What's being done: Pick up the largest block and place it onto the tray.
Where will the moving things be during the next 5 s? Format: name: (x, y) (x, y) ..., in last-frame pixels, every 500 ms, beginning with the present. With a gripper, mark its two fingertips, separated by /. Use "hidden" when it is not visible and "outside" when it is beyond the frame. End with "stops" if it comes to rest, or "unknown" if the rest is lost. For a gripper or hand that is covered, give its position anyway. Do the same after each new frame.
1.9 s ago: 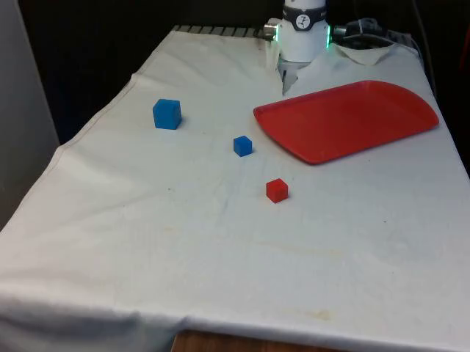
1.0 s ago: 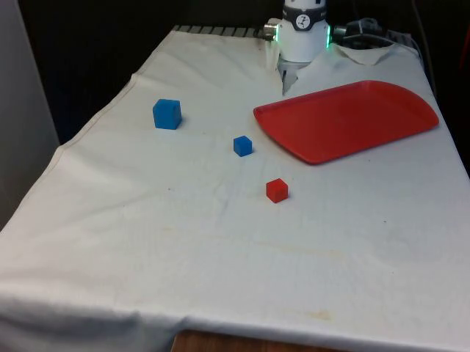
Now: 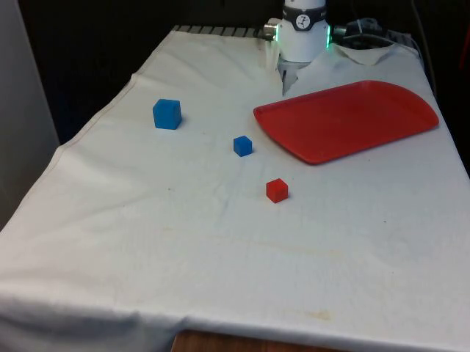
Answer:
robot gripper: outside (202, 26)/(256, 31) (184, 36)/(233, 40) (166, 47)/(213, 51) (155, 60)/(199, 66) (147, 73)/(189, 79) (145, 84)/(187, 87) (150, 98)/(189, 99) (145, 101)/(184, 105) (147, 108)/(185, 111) (154, 109)/(178, 114)

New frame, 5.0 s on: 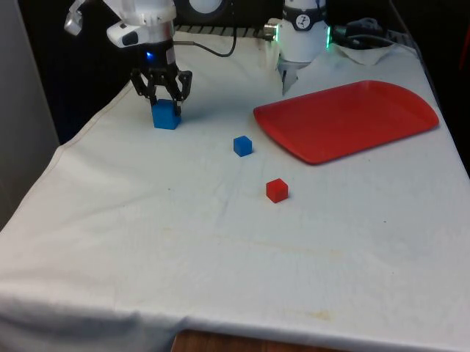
large blue cube: (166, 114) (163, 111) (159, 101) (164, 95) (171, 89) (183, 89) (196, 95) (211, 95) (232, 96) (258, 98) (283, 99)
robot gripper: (154, 109)/(178, 114) (151, 105)/(175, 110) (148, 95)/(172, 100) (152, 89)/(177, 94) (158, 83)/(184, 88) (169, 83)/(196, 88) (183, 90)/(210, 95) (197, 92)/(225, 96) (219, 93)/(247, 96) (244, 95)/(272, 98) (269, 98)/(297, 99)

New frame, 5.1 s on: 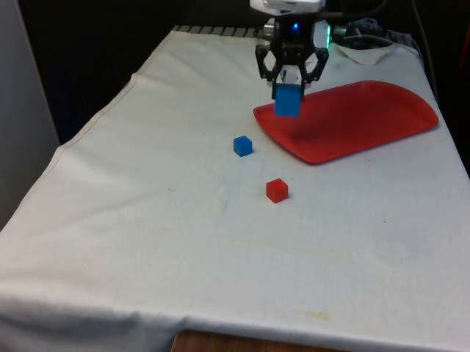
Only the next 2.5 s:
large blue cube: (288, 100) (310, 107) (311, 125) stops
robot gripper: (274, 98)/(303, 100) (296, 106)/(324, 108) (298, 123)/(325, 125) (289, 119)/(333, 122) (289, 119)/(333, 122) (292, 103)/(339, 105)

